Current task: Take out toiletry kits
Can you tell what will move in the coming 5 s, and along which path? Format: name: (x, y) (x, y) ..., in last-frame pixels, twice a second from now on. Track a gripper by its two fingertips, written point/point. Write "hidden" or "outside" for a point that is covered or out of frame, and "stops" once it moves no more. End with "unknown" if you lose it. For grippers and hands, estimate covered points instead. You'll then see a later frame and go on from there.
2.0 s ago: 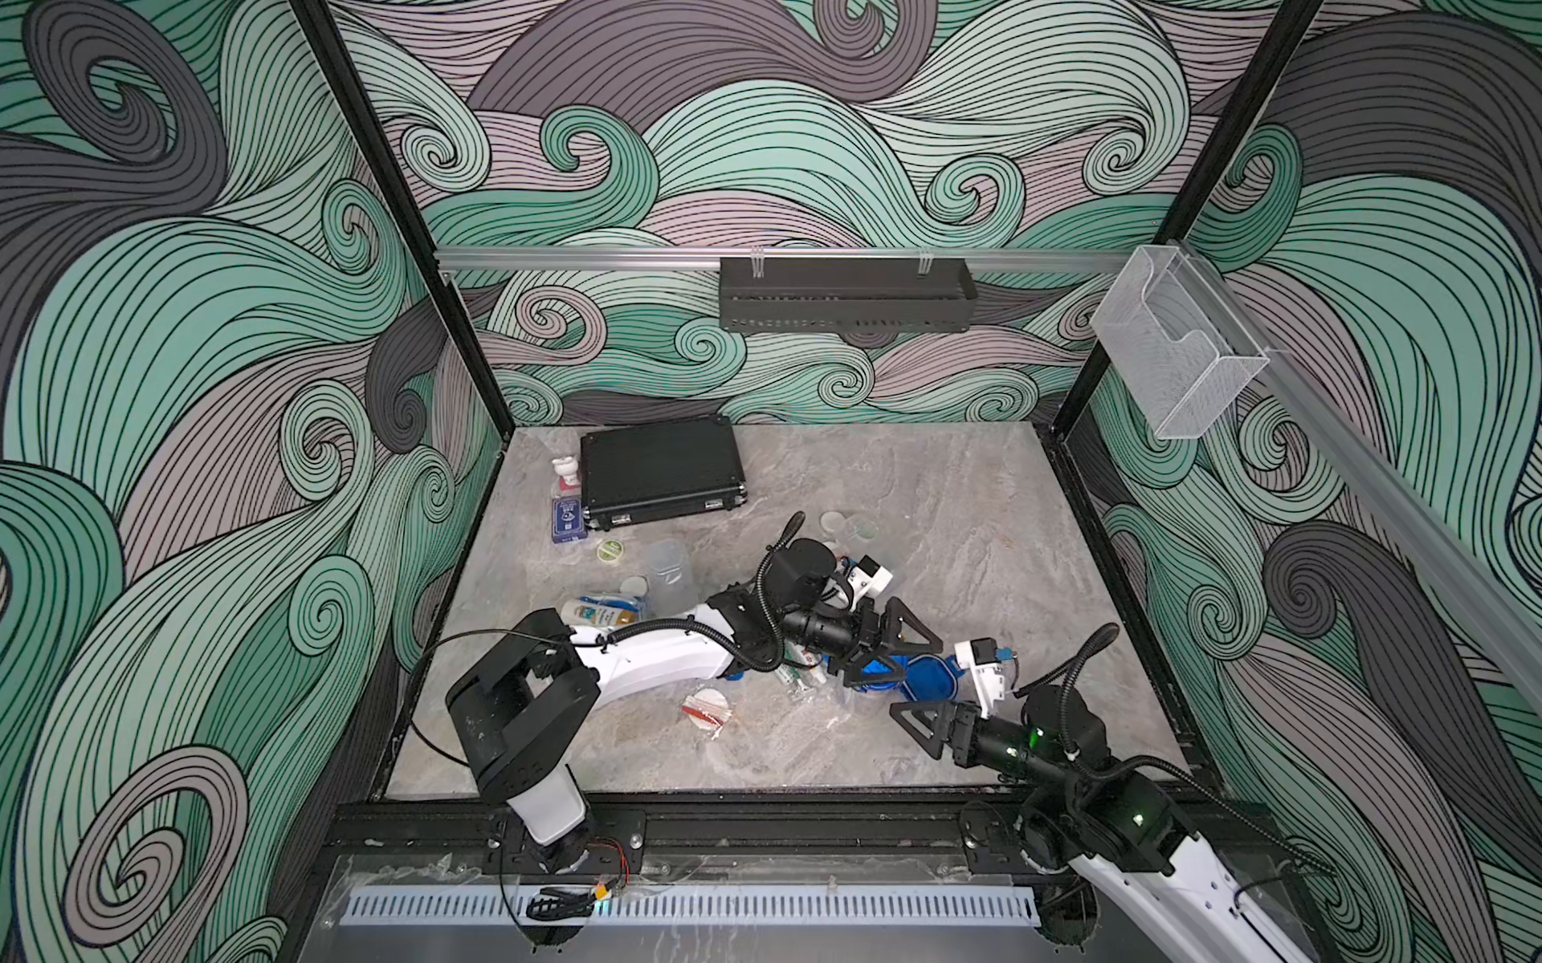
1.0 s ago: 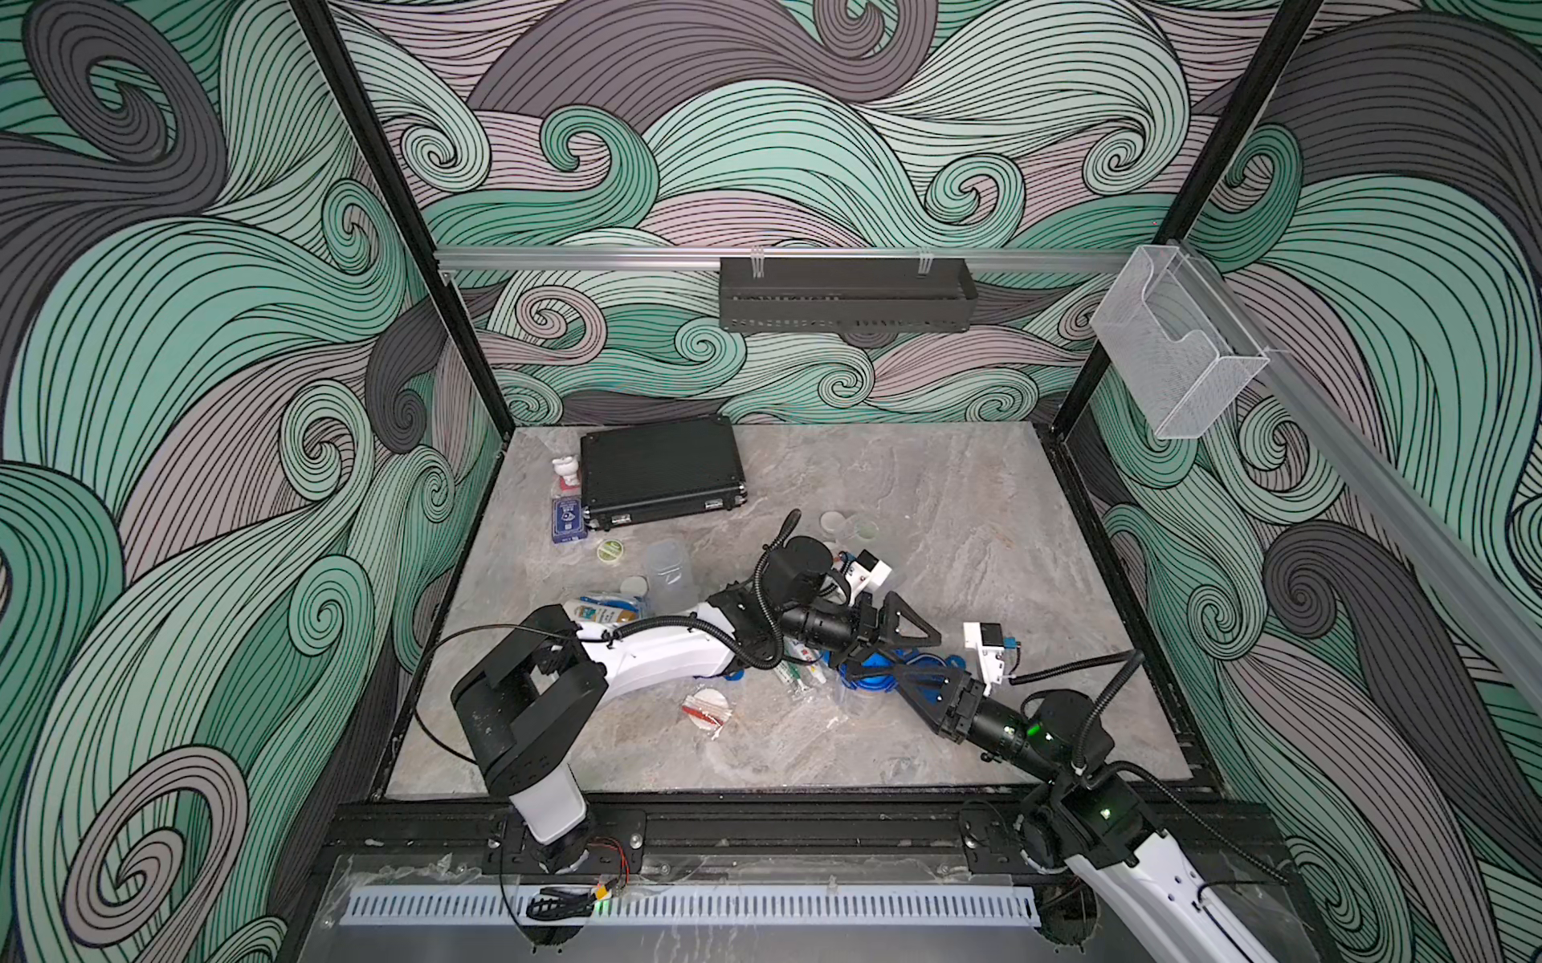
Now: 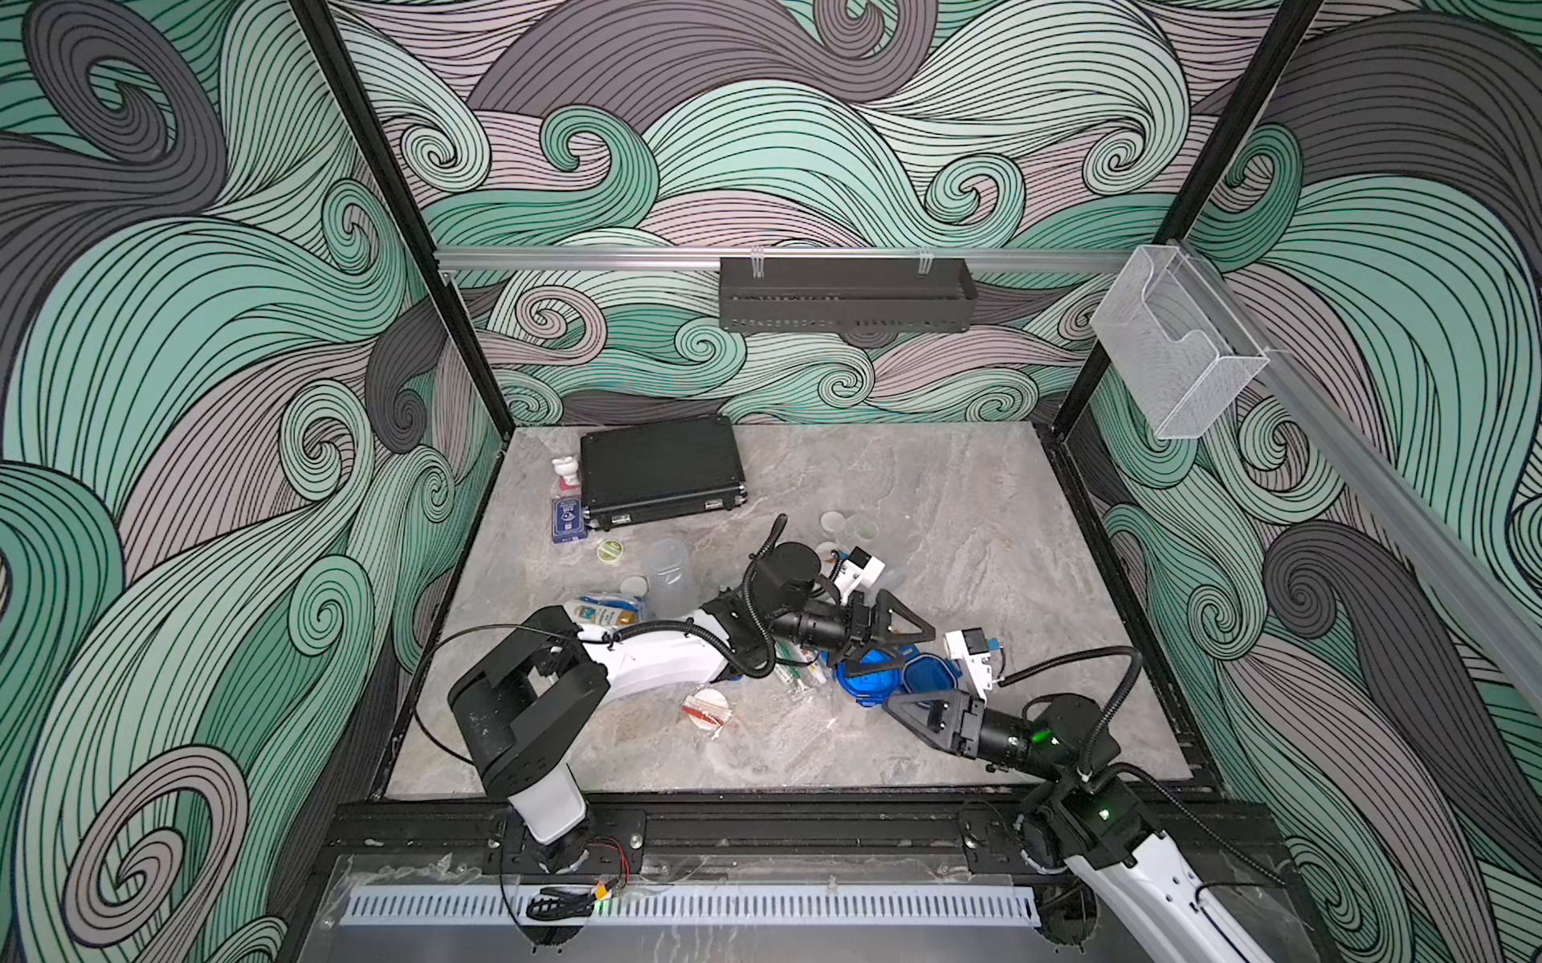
clear container with blue lid: (865, 677) (867, 677) (868, 677) (870, 677) (872, 677) (875, 677) (877, 677) (879, 679) (889, 681) stops
robot's left gripper: (899, 668)/(930, 643) (903, 669)/(933, 645) (905, 669)/(935, 645) (905, 669)/(934, 643) (907, 668)/(936, 643) (911, 669)/(939, 645) (913, 671)/(941, 647) (914, 673)/(943, 648) (923, 678)/(951, 655) (923, 670)/(963, 654) (860, 652)/(912, 642)
robot's right gripper: (887, 701)/(883, 703) (882, 722)/(884, 708) (866, 735)/(874, 716) (857, 737)/(871, 718) (846, 734)/(861, 717) (855, 729)/(867, 709) (858, 735)/(868, 714) (860, 741)/(867, 717) (876, 751)/(867, 710) (880, 794)/(867, 739) (902, 773)/(898, 720)

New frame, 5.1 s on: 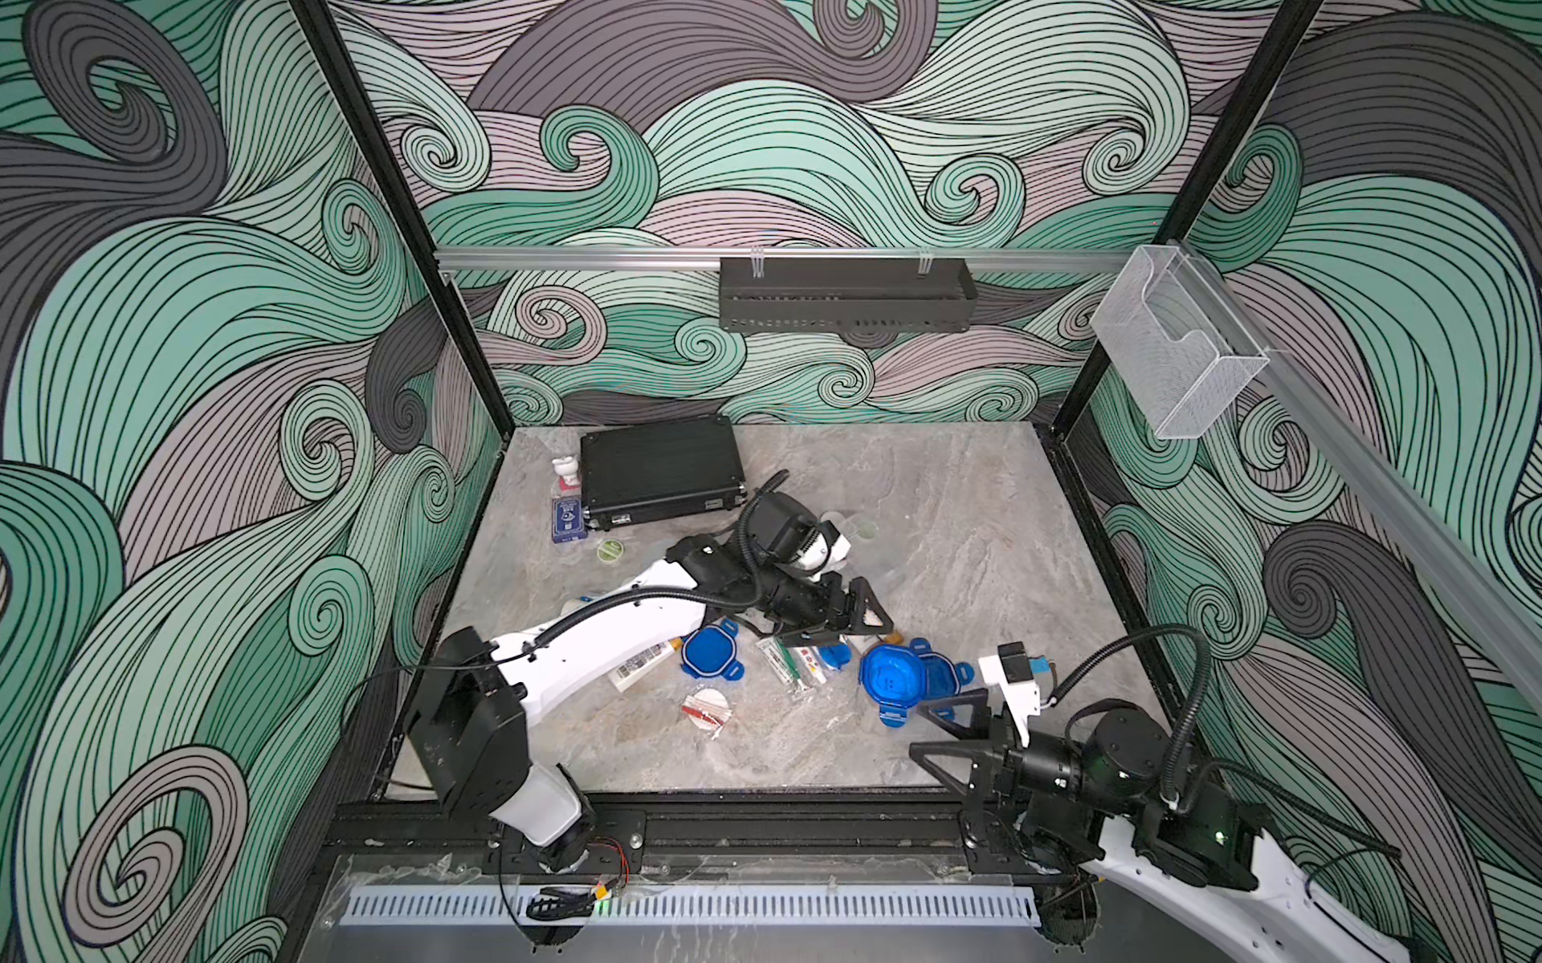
clear container with blue lid: (891, 679) (891, 679) (860, 672) (817, 661) (799, 675) (788, 671) (788, 675) (790, 575) (769, 524) (758, 534) (754, 538)
robot's left gripper: (840, 639)/(890, 629) (759, 727)/(805, 720) (757, 699)/(804, 695) (726, 677)/(774, 670) (714, 655)/(764, 645) (657, 631)/(708, 616) (646, 635)/(697, 621) (643, 635)/(694, 622) (642, 636)/(693, 623) (677, 513)/(732, 505) (703, 506)/(747, 520)
robot's right gripper: (908, 749)/(917, 708) (897, 707)/(940, 706) (853, 683)/(881, 693) (826, 668)/(849, 685) (854, 665)/(890, 663) (780, 714)/(821, 669) (775, 711)/(802, 674) (779, 615)/(810, 589) (752, 550)/(781, 532) (746, 565)/(769, 540) (743, 569)/(761, 537)

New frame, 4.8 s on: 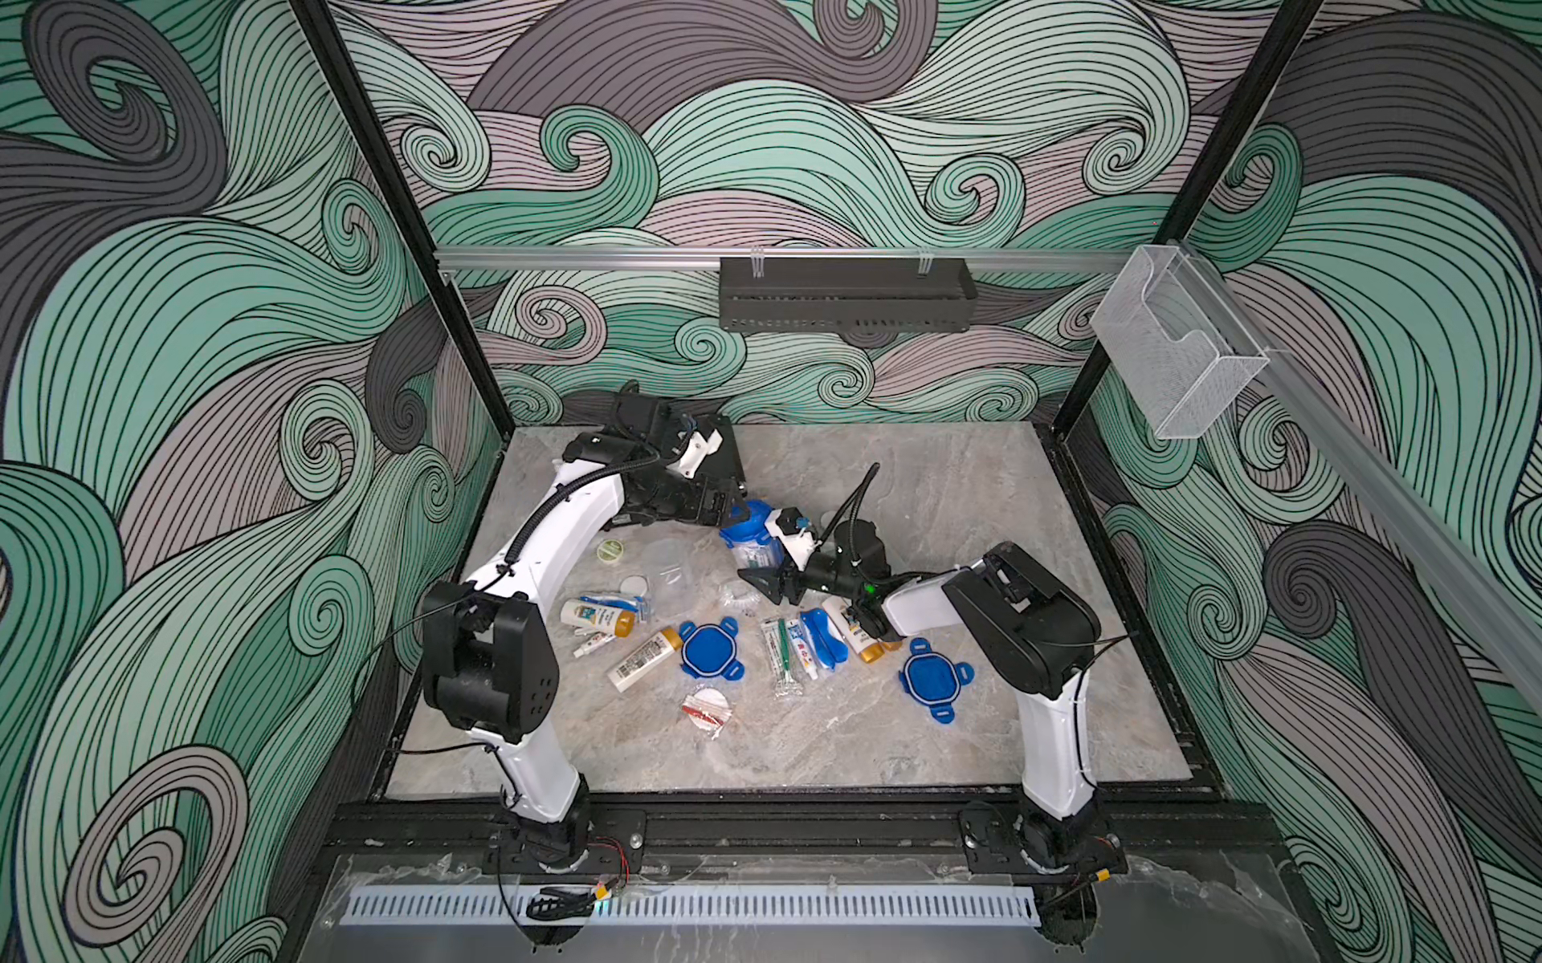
clear container with blue lid: (752, 539) (756, 540) (754, 550) (755, 551) (757, 548) (759, 545) (757, 535) (761, 527) (771, 521) (781, 525) (781, 534)
robot's left gripper: (700, 510)/(748, 515) (714, 503)/(751, 529) (739, 504)/(760, 539) (742, 513)/(757, 550) (746, 527)/(760, 565) (756, 527)/(770, 561) (739, 516)/(764, 548) (752, 507)/(784, 537) (754, 491)/(791, 516) (762, 505)/(803, 525) (752, 526)/(803, 532)
robot's right gripper: (741, 570)/(760, 539) (745, 570)/(761, 538) (746, 585)/(757, 552) (748, 589)/(756, 555) (748, 586)/(755, 551) (751, 583)/(758, 549) (767, 563)/(784, 523) (806, 566)/(828, 529) (817, 574)/(840, 539) (819, 581)/(843, 548) (820, 585)/(845, 553)

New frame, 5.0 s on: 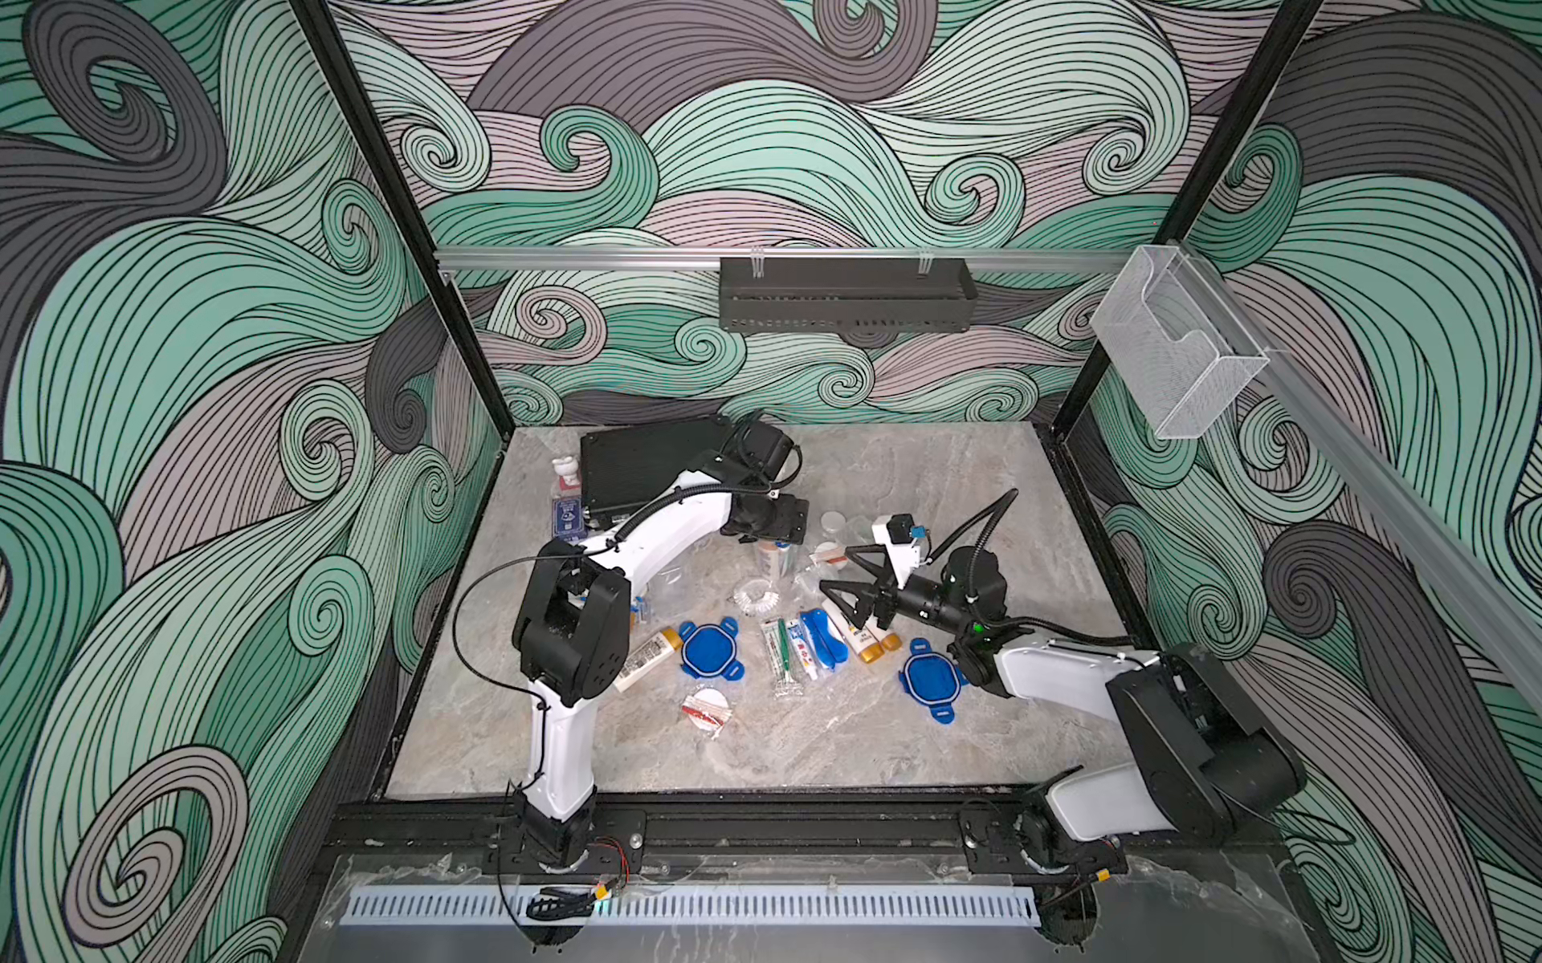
robot's left gripper: (752, 526)/(803, 532) (732, 516)/(793, 522) (793, 484)/(799, 481) (789, 495)/(790, 493) (788, 506)/(790, 504) stops
robot's right gripper: (820, 585)/(845, 553) (820, 587)/(844, 556) (809, 583)/(824, 556) (800, 565)/(807, 546) (792, 558)/(798, 542) (784, 559)/(788, 548) (765, 566)/(778, 556) (752, 555)/(770, 547) (751, 557)/(767, 546) (745, 563)/(756, 547) (739, 570)/(743, 544)

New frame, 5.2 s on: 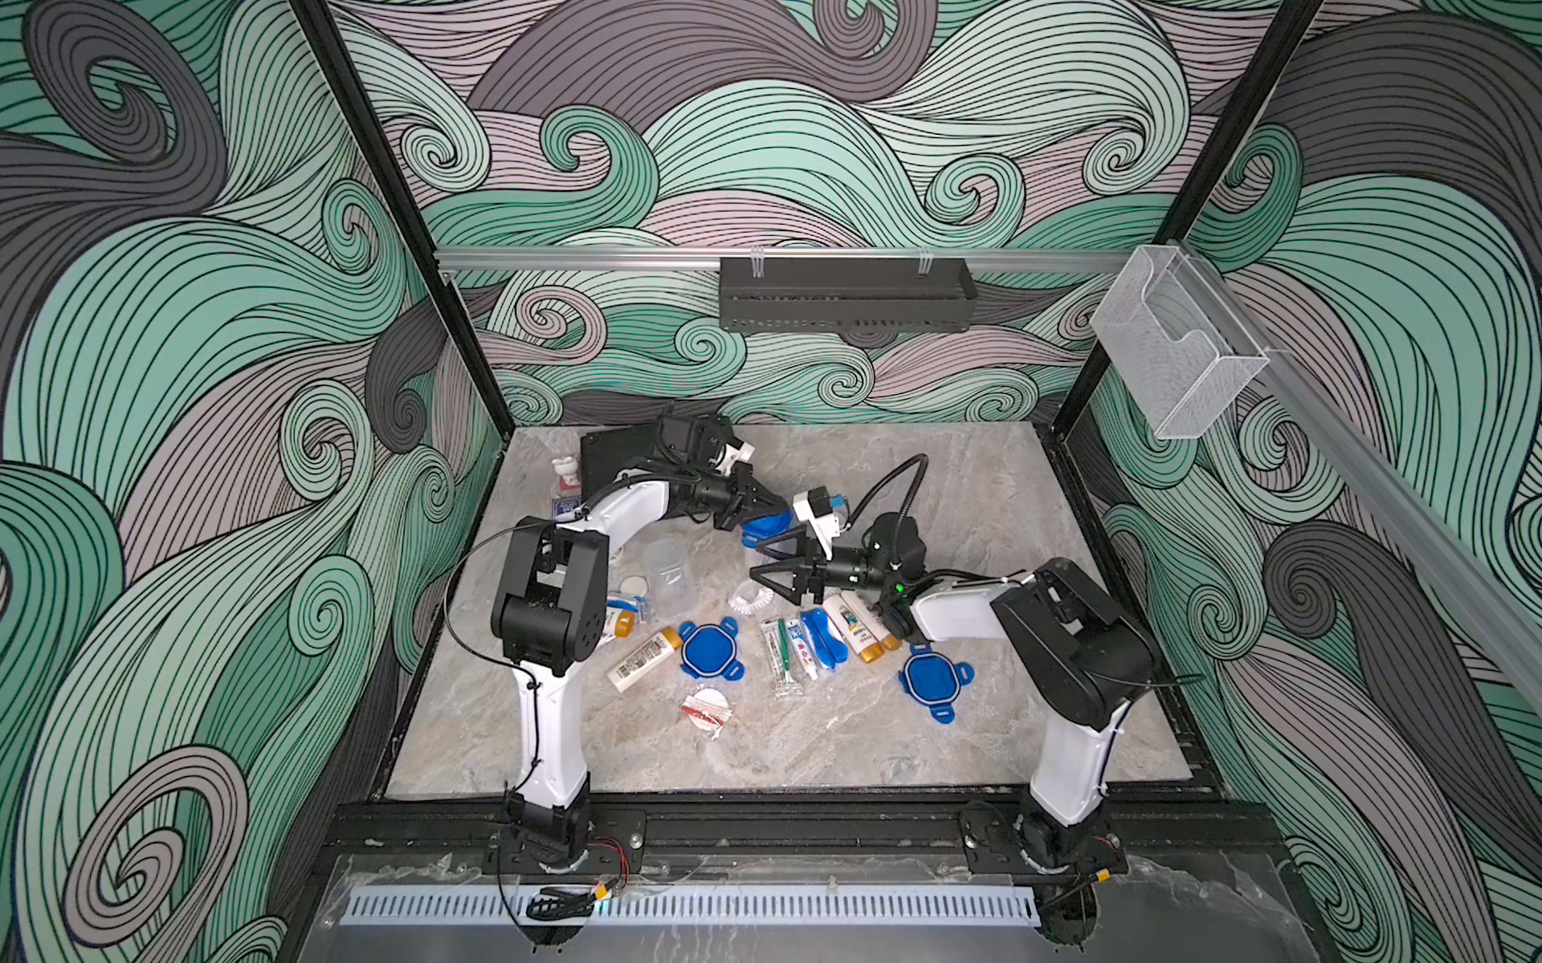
robot's left gripper: (783, 507)/(784, 505) (761, 479)/(772, 468) (774, 501)/(775, 499) stops
robot's right gripper: (752, 572)/(757, 546) (817, 513)/(827, 513) (787, 502)/(792, 515) (783, 502)/(787, 517) (787, 499)/(787, 517) (790, 506)/(789, 525) (789, 508)/(787, 528) (789, 509)/(787, 530) (802, 488)/(796, 505) stops

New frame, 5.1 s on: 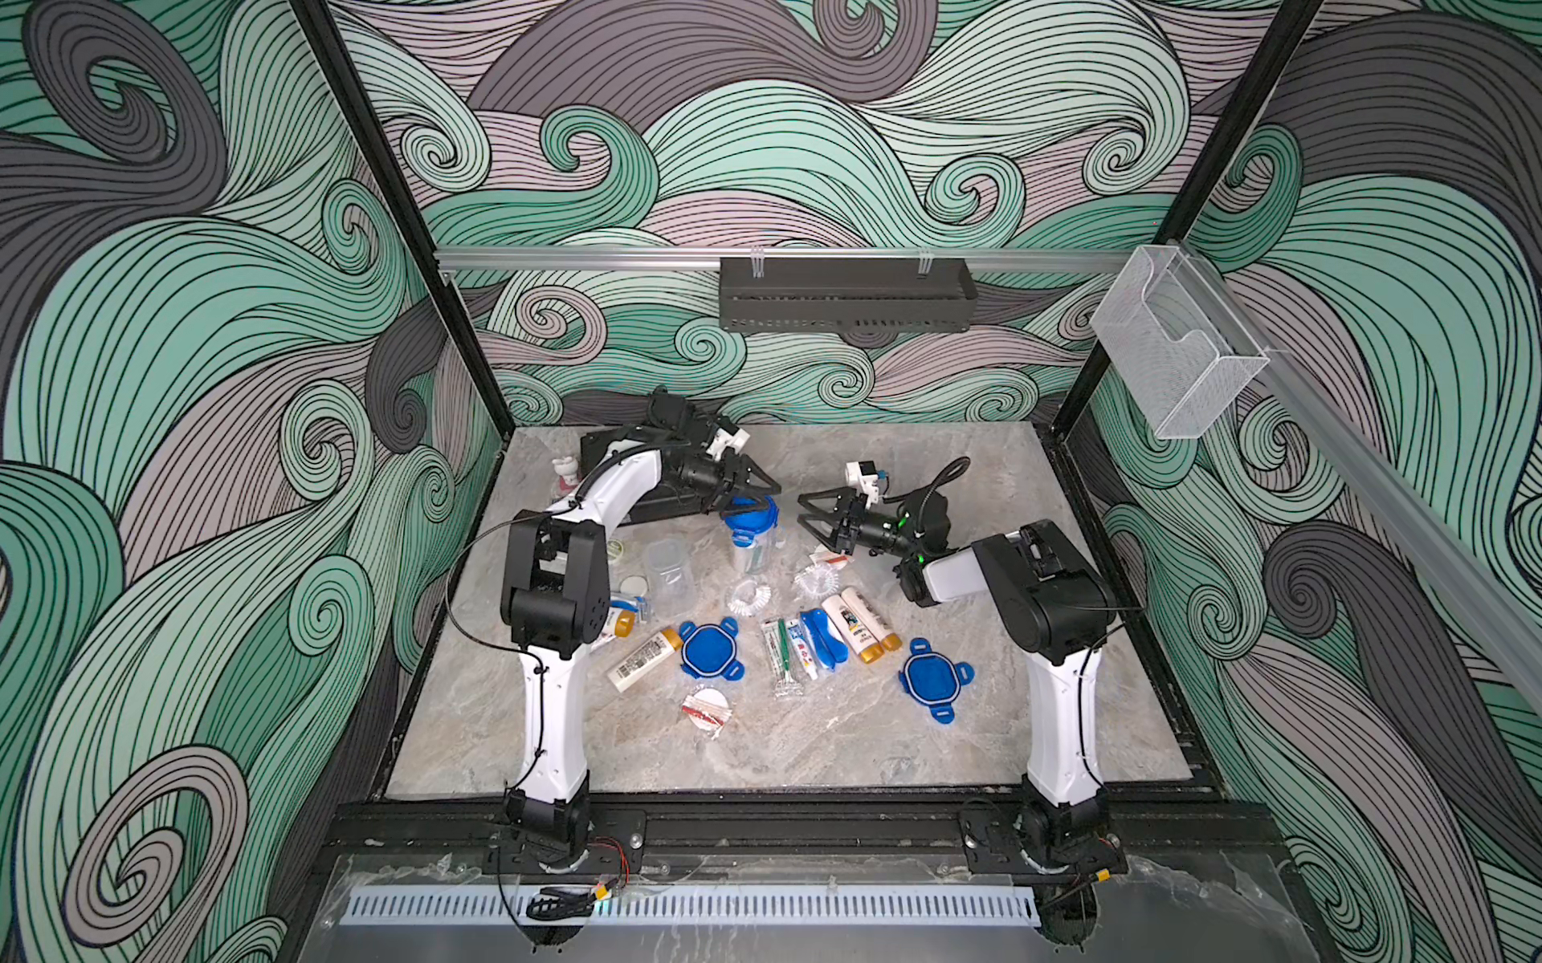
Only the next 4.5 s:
robot's left gripper: (766, 504)/(778, 489) (728, 509)/(742, 499) (726, 530)/(731, 527) (721, 515)/(729, 509) (723, 507)/(733, 500) (720, 480)/(729, 473) (772, 491)/(774, 489) (770, 506)/(771, 504) stops
robot's right gripper: (800, 498)/(798, 517) (773, 482)/(787, 491) (751, 500)/(772, 503) (747, 525)/(769, 526) (740, 547)/(762, 545) (772, 545)/(791, 544) (754, 555)/(771, 547) (754, 556)/(772, 549) (743, 558)/(762, 554) (729, 557)/(748, 555)

